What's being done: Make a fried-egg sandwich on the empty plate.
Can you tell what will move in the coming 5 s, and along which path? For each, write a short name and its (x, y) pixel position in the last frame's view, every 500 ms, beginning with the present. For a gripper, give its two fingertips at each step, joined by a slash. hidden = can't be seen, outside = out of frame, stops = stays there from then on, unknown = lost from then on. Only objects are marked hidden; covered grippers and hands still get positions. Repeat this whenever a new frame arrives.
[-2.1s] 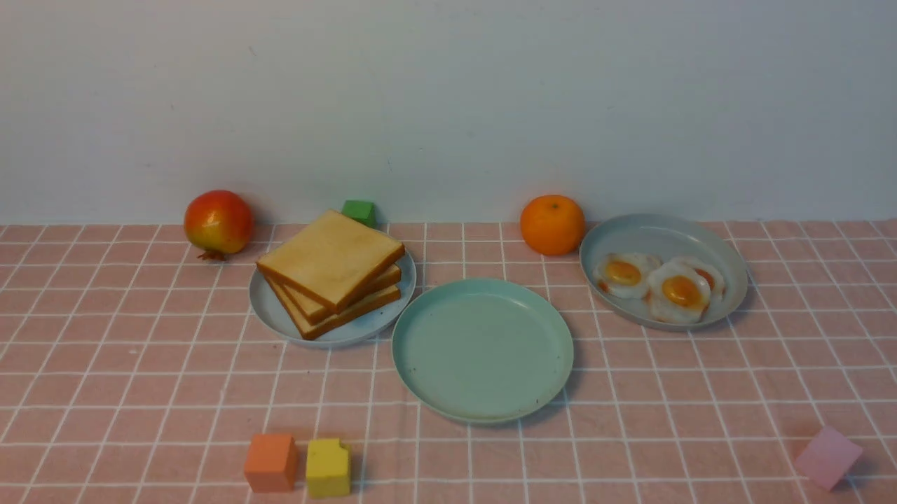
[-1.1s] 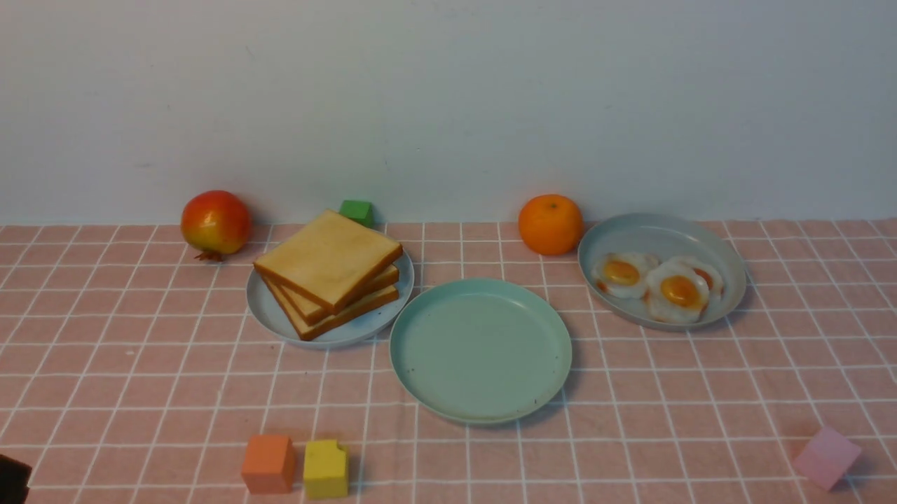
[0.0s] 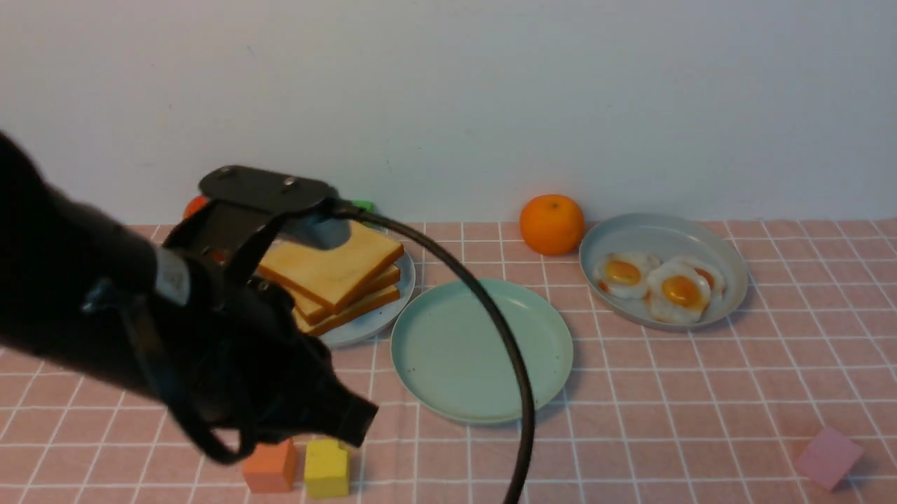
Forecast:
toast slice: (331, 260) (331, 260) (331, 260) (331, 260) (331, 260) (326, 261) (321, 262) (357, 221) (454, 313) (477, 339) (482, 348)
robot's left gripper: (334, 426)/(335, 426) (382, 281)/(383, 281) (371, 247)/(385, 252) (356, 245)/(388, 262) (361, 252)/(386, 266) (358, 252)/(389, 268) (374, 260)/(376, 261) (449, 203)/(452, 205) (526, 340)/(527, 343) (527, 327)/(540, 343) (513, 228)/(538, 241)

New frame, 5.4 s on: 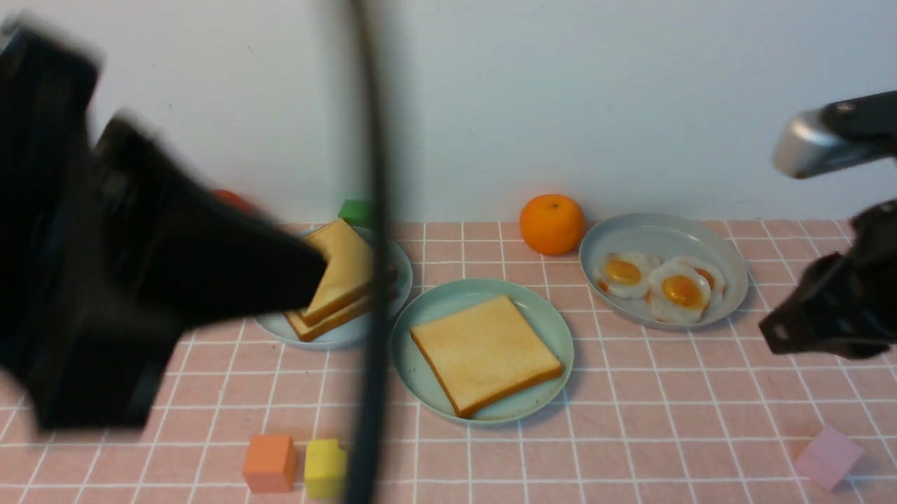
fried egg: (678, 291) (678, 291) (678, 291) (678, 291) (679, 289) (673, 271) (654, 229) (509, 287) (494, 341) (488, 354) (486, 353)
robot's left gripper: (329, 240)/(331, 241) (144, 436)/(145, 438) (184, 470)/(185, 472) (183, 469)/(185, 470) (183, 469)/(185, 470) (182, 466)/(183, 468) (175, 463)/(177, 464) (166, 494)/(167, 496) outside outside outside
robot's right gripper: (781, 345)/(793, 339) (676, 298)/(709, 288) (640, 299)/(695, 282) (647, 311)/(695, 294) (650, 311)/(692, 295) (667, 294)/(679, 289) (688, 231)/(700, 225) (468, 313)/(478, 303) (474, 352)/(483, 341) (463, 374)/(490, 341) (440, 248)/(480, 219)

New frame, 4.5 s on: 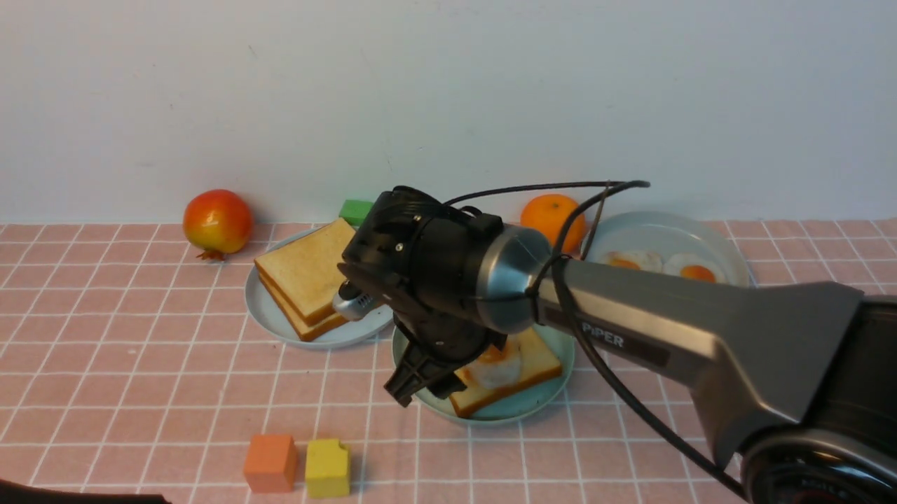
toast slice: (325, 272) (325, 272) (325, 272) (325, 272) (325, 272) (325, 272) (325, 258) (370, 251) (486, 332) stops
robot's left gripper: outside outside (321, 369)/(323, 370) (355, 292)/(359, 294) (334, 275)/(360, 292) (333, 291)/(352, 305) (338, 293)/(342, 296) (420, 243)/(425, 246) (499, 352)/(503, 357) (500, 369)/(503, 373) (495, 359)/(518, 388)
robot's right gripper: (458, 379)/(491, 341) (442, 241)/(483, 213) (892, 322)/(894, 321) outside outside outside outside outside stops

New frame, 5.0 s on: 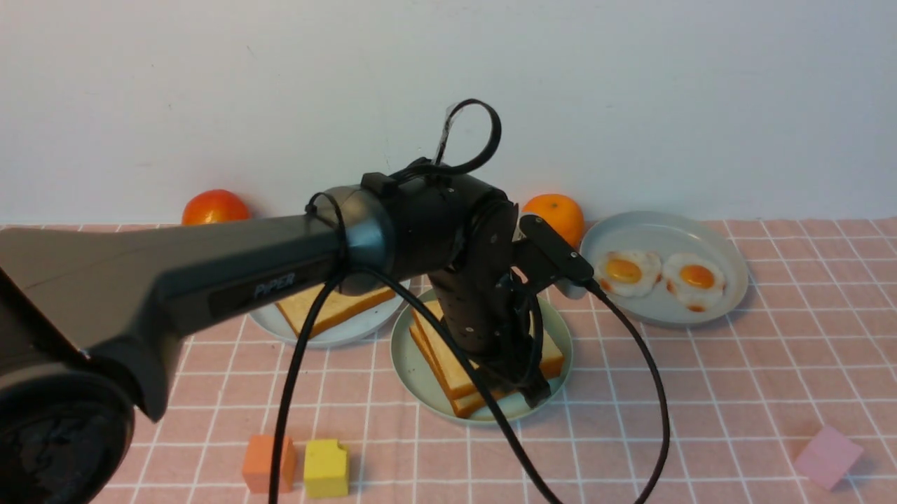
robot's left gripper: (495, 359)/(518, 388) (466, 191)/(468, 192) (202, 424)/(203, 425) outside outside outside outside outside (45, 418)/(47, 418) outside outside

